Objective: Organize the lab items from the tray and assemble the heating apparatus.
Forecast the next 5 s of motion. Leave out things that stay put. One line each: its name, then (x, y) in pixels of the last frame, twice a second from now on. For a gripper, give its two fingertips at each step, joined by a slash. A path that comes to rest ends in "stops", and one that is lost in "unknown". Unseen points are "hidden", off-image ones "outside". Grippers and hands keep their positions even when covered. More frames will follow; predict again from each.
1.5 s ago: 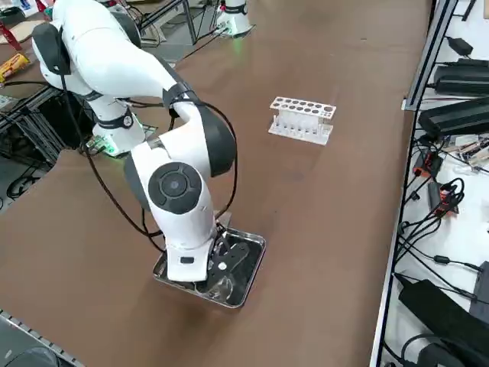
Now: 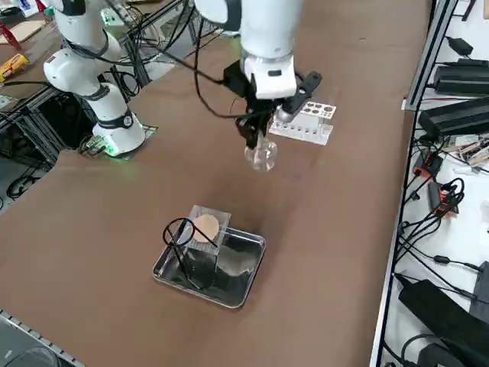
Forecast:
gripper: (252, 145)/(259, 138) (252, 141)/(258, 134) (258, 146)/(262, 140) (257, 150)/(262, 144) (256, 154)/(260, 148) (254, 158)/(258, 152) (253, 159)/(258, 152) (256, 160)/(268, 141) (260, 142)/(275, 121) (230, 148)/(255, 125) (203, 183)/(231, 162)

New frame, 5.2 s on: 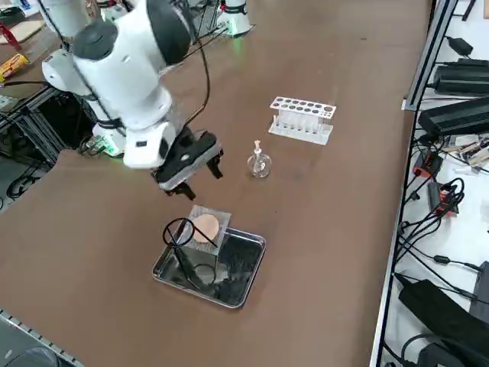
gripper: (192, 197)/(219, 176) (178, 221)/(204, 200) (181, 227)/(205, 209) (181, 236)/(205, 218) (182, 235)/(205, 219) (187, 232)/(208, 218) (189, 233)/(207, 221) (190, 233)/(205, 223) (190, 233)/(204, 224) (191, 233)/(202, 225) (191, 232)/(199, 227)

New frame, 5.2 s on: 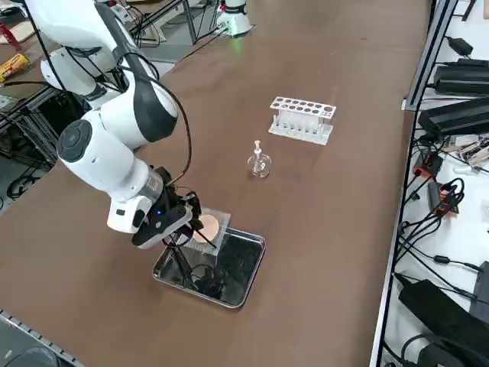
black metal tripod stand: (186, 247) (186, 247) (186, 248) (185, 248) (183, 248) (187, 227) (192, 206) (207, 179) (231, 148) (246, 134) (250, 137)
gripper: (192, 232)/(198, 228) (192, 232)/(198, 228) (194, 231)/(198, 229) (193, 232)/(196, 230) (192, 232)/(195, 230) (195, 227)/(198, 225) (197, 198)/(200, 195) (221, 152)/(223, 150) (248, 121)/(250, 120) (260, 112)/(262, 110) (261, 120)/(263, 119)

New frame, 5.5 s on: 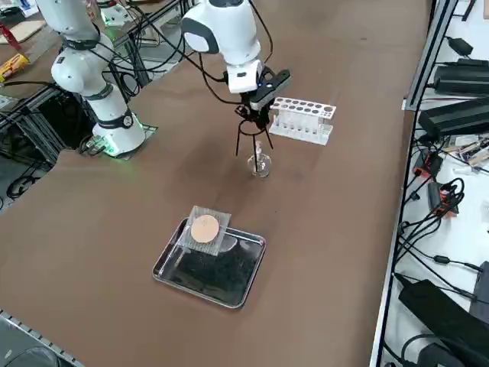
black metal tripod stand: (254, 141) (257, 149) (258, 152) (260, 153) stops
gripper: (263, 126)/(264, 125) (266, 135)/(268, 134) (269, 139)/(270, 138) (269, 140)/(271, 138) (266, 142)/(271, 139) (262, 143)/(274, 135) (263, 132)/(284, 116) (249, 125)/(272, 109) (224, 152)/(245, 138) (210, 186)/(229, 170) (209, 204)/(226, 188)

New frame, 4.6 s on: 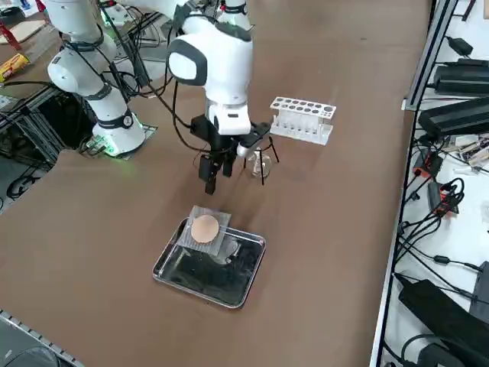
gripper: (210, 192)/(227, 176) (210, 207)/(226, 191) (210, 216)/(224, 201) (211, 221)/(224, 206) (210, 225)/(222, 210) (210, 227)/(221, 212) (210, 228)/(220, 214) (209, 228)/(220, 215) (210, 228)/(219, 216) (212, 226)/(221, 215) (213, 225)/(220, 217)

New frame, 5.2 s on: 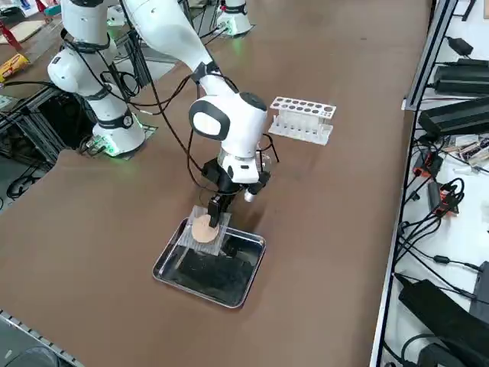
wire gauze with beige centre: (204, 230) (205, 231) (205, 231) (206, 231) (207, 231) (208, 230) (209, 229) (212, 223) (228, 201) (248, 174) (259, 152)
gripper: (213, 225)/(220, 218) (213, 225)/(220, 218) (215, 225)/(220, 219) (217, 224)/(220, 220) (217, 222)/(220, 219) (217, 219)/(219, 218) (218, 218)/(219, 217) (220, 215)/(220, 215) (227, 202)/(228, 202) (255, 161)/(256, 161) (277, 126)/(277, 127)

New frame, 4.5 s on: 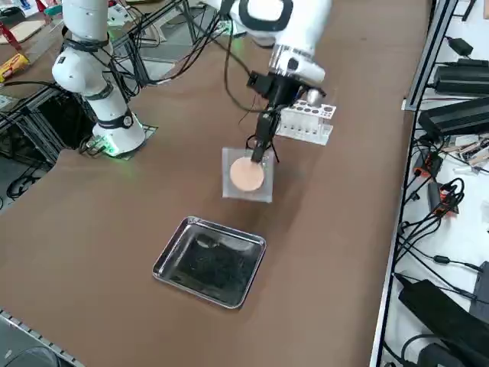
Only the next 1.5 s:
wire gauze with beige centre: (248, 174) (259, 152) (271, 130) (277, 119)
gripper: (255, 161)/(256, 161) (277, 126)/(277, 127) (285, 108)/(285, 108) (280, 104)/(280, 104)

